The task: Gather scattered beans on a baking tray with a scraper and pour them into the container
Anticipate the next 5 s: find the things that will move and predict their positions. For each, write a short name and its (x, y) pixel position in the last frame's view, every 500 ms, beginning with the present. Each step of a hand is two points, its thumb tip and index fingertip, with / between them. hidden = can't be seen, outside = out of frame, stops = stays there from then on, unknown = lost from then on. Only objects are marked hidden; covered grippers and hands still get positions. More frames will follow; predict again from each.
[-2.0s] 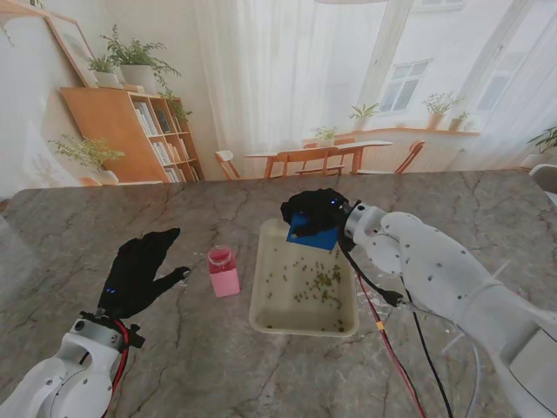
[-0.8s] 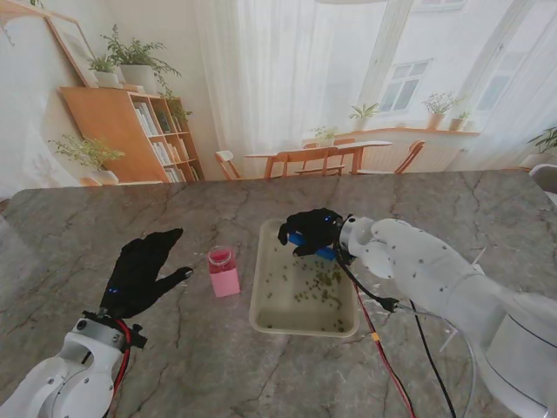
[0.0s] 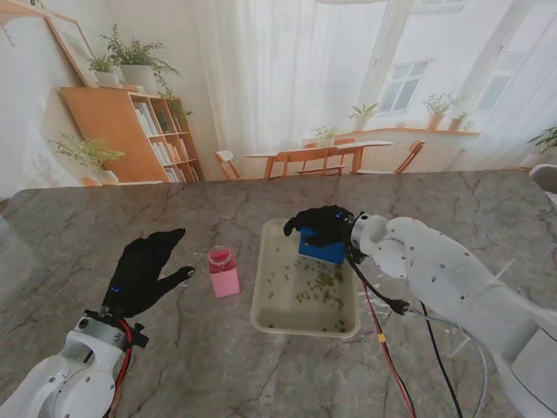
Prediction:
blue scraper: (322, 246) (321, 247) (321, 250) (319, 256) (316, 271) (315, 285) (314, 283) (313, 271) (312, 260) (304, 242) (297, 235)
green beans: (318, 286) (318, 286) (318, 286) (319, 290) (319, 298) (319, 310) (319, 316) (319, 318) stops
left robot hand: (194, 270)/(184, 230) (195, 271)/(186, 230) (196, 271)/(186, 231) (195, 271)/(186, 231) (194, 271)/(185, 231) (194, 271)/(184, 231) (197, 272)/(188, 231) (203, 273)/(195, 232) (208, 274)/(202, 233) (212, 275)/(206, 233) (213, 275)/(207, 233)
right robot hand: (305, 243)/(286, 233) (309, 249)/(295, 231) (310, 255)/(299, 231) (307, 263)/(296, 237) (303, 278)/(291, 251) (300, 292)/(289, 264) (299, 289)/(289, 261) (298, 278)/(289, 249) (297, 267)/(290, 238) (291, 248)/(282, 221) (286, 241)/(274, 214)

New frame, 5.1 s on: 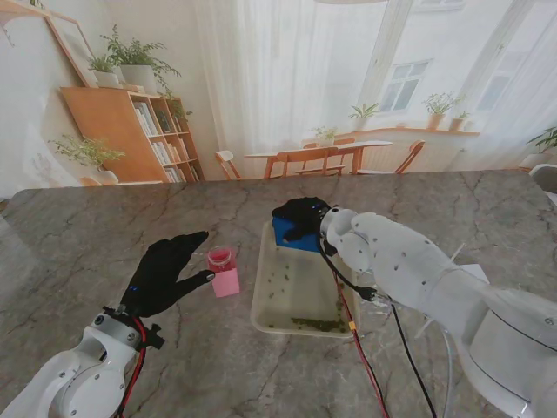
blue scraper: (296, 234) (292, 235) (291, 242) (290, 252) (289, 267) (288, 282) (288, 296) (289, 309) (293, 306) (305, 283) (316, 254)
right robot hand: (285, 240)/(272, 213) (282, 241)/(269, 215) (279, 251)/(266, 226) (277, 261)/(263, 237) (276, 276)/(261, 254) (274, 290)/(260, 269) (273, 305)/(259, 282) (274, 318)/(261, 292) (278, 315)/(265, 288) (289, 290)/(278, 265) (302, 261)/(291, 238)

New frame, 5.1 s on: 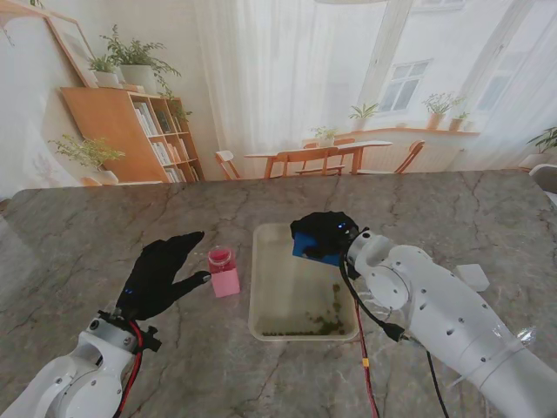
blue scraper: (318, 248) (314, 234) (313, 239) (312, 243) (312, 251) (313, 263) (313, 275) (313, 285) (313, 299) (314, 310) (317, 308)
right robot hand: (305, 255)/(293, 233) (303, 240)/(292, 221) (301, 245)/(288, 227) (298, 250)/(285, 234) (298, 260)/(286, 245) (297, 275)/(286, 258) (296, 288)/(286, 268) (294, 299)/(286, 278) (293, 310)/(285, 291) (292, 321)/(285, 301) (295, 317)/(289, 298)

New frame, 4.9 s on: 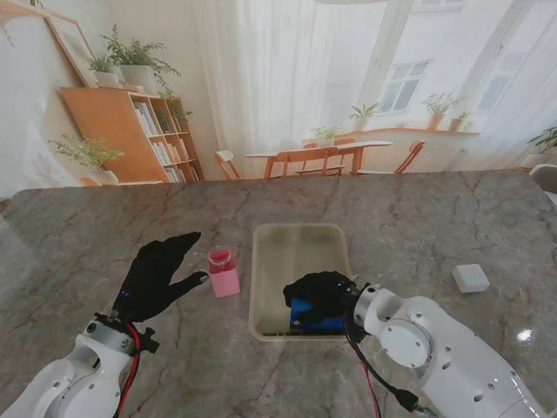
blue scraper: (317, 313) (317, 283) (329, 265) (350, 256) (371, 247) (380, 248) (384, 257) (392, 268) stops
right robot hand: (295, 323)/(288, 305) (296, 288)/(291, 268) (309, 266)/(308, 246) (332, 252)/(336, 231) (355, 239)/(364, 216) (365, 238)/(378, 216) (373, 247)/(386, 226) (381, 251)/(395, 233) (375, 242)/(395, 223) (356, 231)/(377, 206) (331, 265)/(356, 247)

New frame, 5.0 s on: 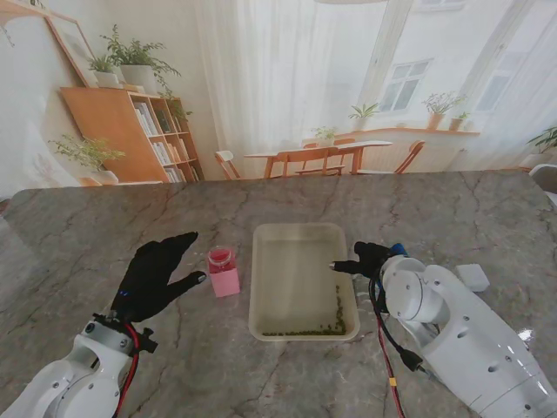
beige baking tray: (302, 282) (302, 282) (300, 281) (300, 283) (302, 286) (315, 284) (318, 278) (314, 265) (313, 244) (308, 214) (298, 187)
green beans: (320, 328) (320, 328) (320, 328) (321, 329) (320, 334) (328, 334) (323, 327) (313, 313) (309, 294) (304, 266) (295, 239)
left robot hand: (205, 277)/(197, 233) (204, 277)/(196, 233) (202, 276)/(194, 233) (201, 276)/(193, 233) (200, 276)/(192, 233) (200, 276)/(191, 233) (200, 276)/(191, 233) (200, 276)/(191, 233) (198, 276)/(189, 233) (194, 274)/(184, 232) (190, 271)/(181, 230)
right robot hand: (332, 266)/(356, 247) (327, 262)/(351, 246) (328, 263)/(343, 241) (329, 265)/(341, 239) (331, 265)/(344, 241) (342, 262)/(356, 240) (348, 258)/(365, 241) (350, 252)/(370, 239) (350, 236)/(373, 220) (346, 205)/(368, 188) (336, 175)/(357, 155)

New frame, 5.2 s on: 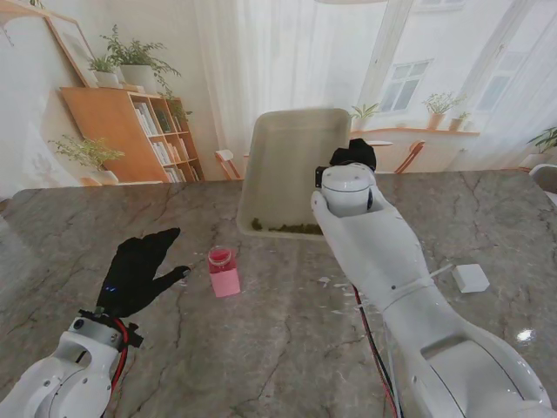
beige baking tray: (294, 175) (275, 162) (256, 156) (242, 154) (232, 155) (226, 155) (226, 157) (228, 157) (226, 156) (222, 156) (220, 157)
green beans: (292, 228) (278, 220) (264, 215) (254, 214) (247, 216) (244, 217) (247, 218) (251, 220) stops
left robot hand: (189, 270)/(179, 229) (191, 262)/(184, 223) (197, 255)/(193, 216) (202, 251)/(201, 211) (205, 246)/(208, 207) (208, 244)/(213, 205) (209, 245)/(215, 206) (210, 245)/(215, 206) (209, 243)/(212, 206) stops
right robot hand: (332, 162)/(352, 142) (312, 148)/(331, 125) (292, 138)/(309, 113) (278, 134)/(295, 107) (269, 133)/(285, 106) (262, 133)/(278, 105) (261, 133)/(275, 104) (262, 133)/(276, 102) (259, 130)/(271, 96) (254, 128)/(265, 94) (251, 127)/(260, 92)

